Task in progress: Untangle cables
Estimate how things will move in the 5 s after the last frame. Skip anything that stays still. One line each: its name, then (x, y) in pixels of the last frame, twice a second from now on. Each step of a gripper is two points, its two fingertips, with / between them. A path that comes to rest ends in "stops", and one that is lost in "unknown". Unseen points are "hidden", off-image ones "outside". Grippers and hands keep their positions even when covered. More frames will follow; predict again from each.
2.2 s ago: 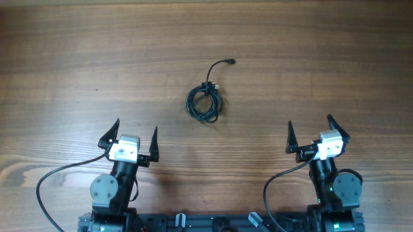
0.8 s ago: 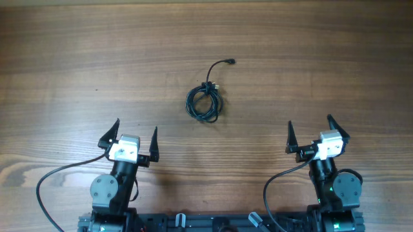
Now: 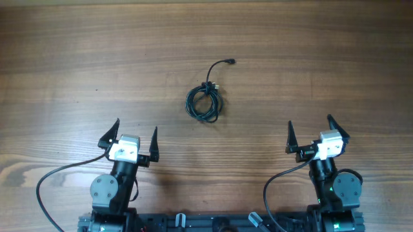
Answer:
robot's left gripper: (119, 120)/(154, 127) (119, 120)/(154, 127) (119, 120)/(154, 127) (119, 120)/(154, 127) (119, 120)/(154, 127) (119, 120)/(154, 127) (119, 120)/(154, 127) (113, 115)/(151, 121) (95, 113)/(138, 120) (81, 99)/(129, 106) (131, 88)/(166, 95)

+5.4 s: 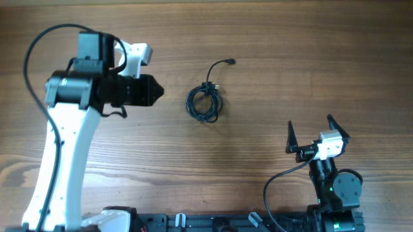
robot's left gripper: (158, 90)/(161, 91) (164, 89)/(164, 89) (160, 87)/(174, 83) (156, 83)/(182, 75) (155, 81)/(183, 73) (157, 87)/(184, 76) (161, 92)/(184, 83) (167, 92)/(177, 88) (170, 92)/(179, 89) (183, 93)/(183, 93) (179, 92)/(179, 92)

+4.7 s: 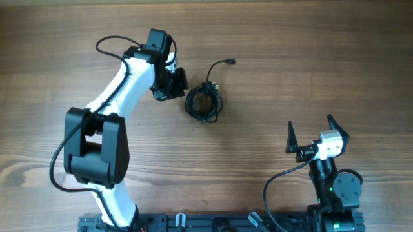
robot's left gripper: (183, 93)/(183, 93) (178, 90)/(178, 90) (171, 91)/(176, 89) (166, 98)/(181, 92) (173, 90)/(176, 88) (174, 93)/(174, 93) (181, 96)/(181, 96) (184, 97)/(185, 96) (184, 100)/(184, 100) (188, 112)/(189, 112) (172, 108)/(193, 103)

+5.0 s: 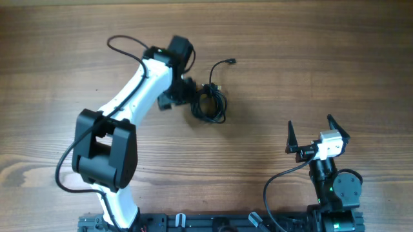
coiled black cable bundle: (210, 100) (209, 99) (208, 99) (208, 99) (207, 99) (205, 97) (205, 95) (204, 94) (204, 94) (203, 95) (195, 93)
robot's left gripper: (171, 104)/(195, 99) (176, 96)/(204, 91) (191, 101)/(196, 101) (193, 98)/(196, 97) (196, 102)/(196, 102) (195, 98)/(195, 98) (193, 94)/(193, 94) (188, 93)/(194, 93) (185, 93)/(197, 92) (191, 95)/(192, 95) (168, 94)/(179, 94)

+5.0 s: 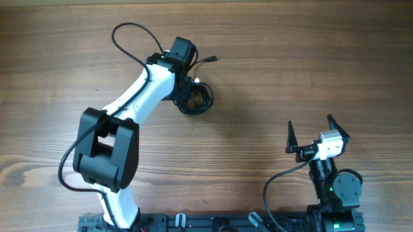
robot's left gripper: (168, 94)/(179, 94) (157, 85)/(183, 81) (164, 86)/(194, 75) (165, 88)/(195, 78) (166, 88)/(195, 77) (166, 87)/(195, 76) (171, 84)/(190, 77) (172, 85)/(189, 79) (178, 112)/(180, 111) (177, 95)/(179, 94) (165, 85)/(166, 85)
robot's right gripper: (291, 122)/(327, 116) (291, 122)/(327, 116) (291, 122)/(327, 116) (291, 122)/(327, 116) (291, 122)/(327, 116) (291, 122)/(327, 116) (291, 122)/(327, 116) (291, 122)/(327, 116) (291, 122)/(327, 116) (283, 125)/(318, 114) (278, 127)/(309, 110)

